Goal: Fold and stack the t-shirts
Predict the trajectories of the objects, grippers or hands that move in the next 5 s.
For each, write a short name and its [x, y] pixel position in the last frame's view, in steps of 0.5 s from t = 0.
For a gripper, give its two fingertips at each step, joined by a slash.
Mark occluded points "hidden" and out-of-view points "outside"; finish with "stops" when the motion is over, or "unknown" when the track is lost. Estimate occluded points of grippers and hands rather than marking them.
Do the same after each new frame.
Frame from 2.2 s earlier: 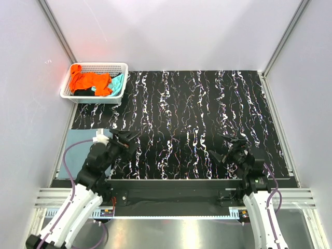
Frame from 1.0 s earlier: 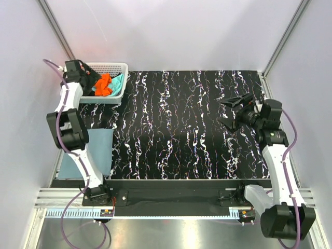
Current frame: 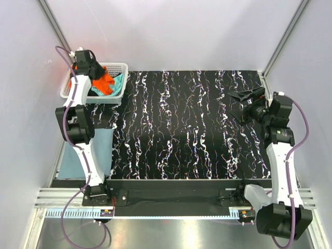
orange t-shirt: [93, 79] [105, 56] [151, 108] [187, 151] [187, 151] [187, 151] [187, 151] [189, 128] [182, 103] [141, 108] [149, 118]
robot's left gripper: [106, 72]/[106, 72] [106, 22]/[106, 22] [143, 105]/[149, 104] [134, 147]/[147, 144] [141, 131]/[153, 131] [166, 125]/[176, 126] [171, 129]/[171, 129] [160, 98]/[160, 98] [126, 75]/[126, 75] [55, 70]/[55, 70] [129, 55]/[129, 55]
robot's right gripper: [230, 94]/[230, 110] [224, 111]/[220, 128] [214, 118]/[216, 135] [209, 140]/[221, 152] [228, 139]/[234, 146] [223, 140]/[233, 151] [227, 147]/[227, 147] [232, 121]/[232, 121] [232, 95]/[232, 95] [211, 100]/[211, 100] [213, 119]/[213, 119]

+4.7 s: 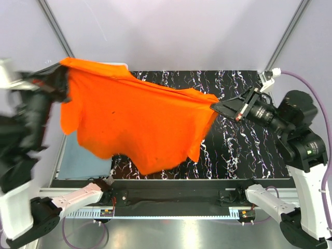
orange t-shirt: [137, 116] [159, 119] [181, 121] [184, 124] [184, 125] [184, 125] [184, 124] [187, 122] stops
robot's left gripper: [68, 60]/[68, 60] [157, 67]/[157, 67] [168, 61]/[183, 66] [132, 105]/[149, 107] [132, 154]/[142, 150] [126, 162]/[136, 157] [123, 167]/[133, 162] [123, 167]/[134, 162] [143, 155]/[153, 150] [177, 125]/[183, 124] [171, 131]/[178, 129]
robot's right gripper: [211, 104]/[211, 104] [218, 123]/[218, 123] [244, 118]/[246, 119] [236, 122]/[251, 131] [168, 158]/[182, 153] [158, 167]/[169, 161] [167, 159]/[167, 159] [174, 129]/[177, 128] [197, 122]/[213, 122] [227, 132]/[239, 140] [236, 137]/[243, 144]

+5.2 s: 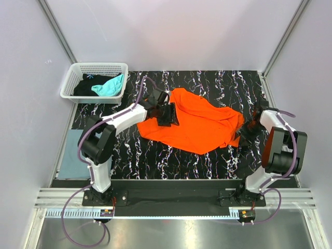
orange t-shirt: [187, 121] [187, 121] [187, 121] [188, 121] [188, 121] [188, 121] [188, 121] [189, 120] [190, 114] [189, 101] [194, 125]
robot's left gripper: [171, 126]/[178, 124] [170, 123]/[177, 122] [172, 121]/[180, 119] [173, 123]/[180, 122] [172, 124]/[179, 122] [174, 123]/[177, 123] [173, 124]/[177, 123] [174, 122]/[174, 122] [147, 88]/[147, 88] [113, 68]/[113, 68] [70, 83]/[70, 83]
robot's right gripper: [235, 140]/[240, 145] [234, 143]/[238, 147] [240, 145]/[240, 145] [240, 144]/[240, 144] [238, 145]/[238, 145] [237, 145]/[237, 145] [237, 145]/[237, 145] [240, 145]/[240, 145] [258, 123]/[258, 123] [295, 69]/[295, 69] outside

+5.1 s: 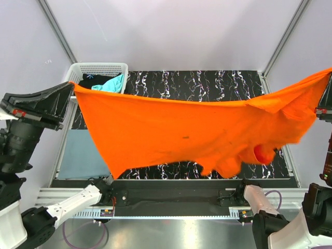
orange t-shirt: [195, 130] [201, 114] [192, 106] [191, 138] [192, 130] [193, 123] [200, 90] [198, 65] [190, 96] [193, 124] [196, 122]
robot's left gripper: [72, 80]/[72, 80] [96, 45]/[96, 45] [23, 70]/[23, 70] [77, 54]/[77, 54] [135, 80]/[135, 80] [142, 80]/[142, 80] [142, 63]/[142, 63] [105, 14]/[105, 14] [52, 44]/[52, 44] [117, 59]/[117, 59] [140, 87]/[140, 87]
robot's right gripper: outside outside outside outside [259, 76]/[259, 76] [245, 86]/[245, 86] [254, 61]/[254, 61] [304, 19]/[304, 19] outside [282, 45]/[282, 45] [245, 79]/[245, 79]

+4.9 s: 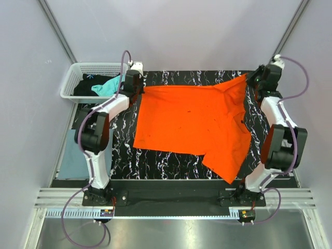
robot's left gripper: [139, 86]/[139, 86] [140, 80]/[140, 80] [140, 90]/[140, 90] [138, 101]/[138, 101] [139, 103]/[139, 103] [140, 84]/[140, 84] [139, 80]/[139, 80] [141, 80]/[141, 80] [141, 85]/[141, 85] stops
robot's right gripper: [248, 76]/[248, 76] [243, 80]/[243, 80] [248, 88]/[248, 88] [246, 105]/[246, 105] [245, 111]/[245, 111] [248, 93]/[248, 93] [246, 81]/[246, 81] [246, 79]/[246, 79] [237, 97]/[237, 98] [226, 114]/[232, 122] [231, 118]/[234, 121]

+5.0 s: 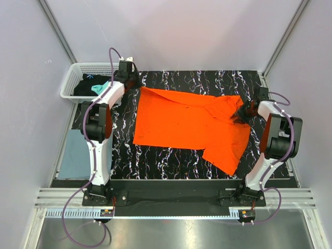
orange t-shirt: [195, 124] [195, 124] [195, 124] [195, 124] [195, 124] [195, 124] [195, 111] [190, 90] [184, 68] [195, 84] [197, 93]
robot's left gripper: [141, 85]/[141, 85] [141, 85]/[141, 85] [141, 85]/[141, 85] [141, 85]/[141, 85] [141, 85]/[141, 85] [141, 86]/[141, 86] [139, 69]/[139, 69] [111, 12]/[111, 12] [98, 20]/[98, 20] [82, 8]/[82, 8] [73, 32]/[73, 32]
robot's right gripper: [231, 118]/[234, 121] [232, 122]/[235, 125] [232, 121]/[235, 123] [232, 121]/[233, 122] [232, 120]/[233, 120] [235, 110]/[235, 110] [249, 62]/[249, 62] [264, 36]/[264, 36] [287, 18]/[287, 18] outside [327, 14]/[327, 14]

